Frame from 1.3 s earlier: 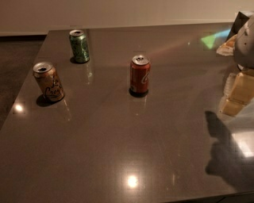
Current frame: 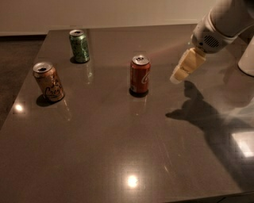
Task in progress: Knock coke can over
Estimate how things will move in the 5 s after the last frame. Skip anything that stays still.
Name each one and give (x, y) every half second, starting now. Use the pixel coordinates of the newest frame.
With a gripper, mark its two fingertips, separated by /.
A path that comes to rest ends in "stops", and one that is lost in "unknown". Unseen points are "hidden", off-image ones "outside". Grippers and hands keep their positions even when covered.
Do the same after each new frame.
red Coke can: (140, 75) (140, 75) (140, 75) (140, 75) (140, 75) (140, 74) (139, 71) (139, 66) (139, 62) (140, 62) (141, 66)
robot gripper: (174, 81)/(187, 62) (163, 79)/(177, 57) (152, 79)/(166, 56) (146, 81)/(159, 57) (140, 82)/(154, 58) (138, 79)/(144, 63) (136, 74)/(141, 62) (136, 69)/(140, 57) (136, 67)/(139, 54) (137, 67)/(139, 54) (138, 71)/(140, 57)

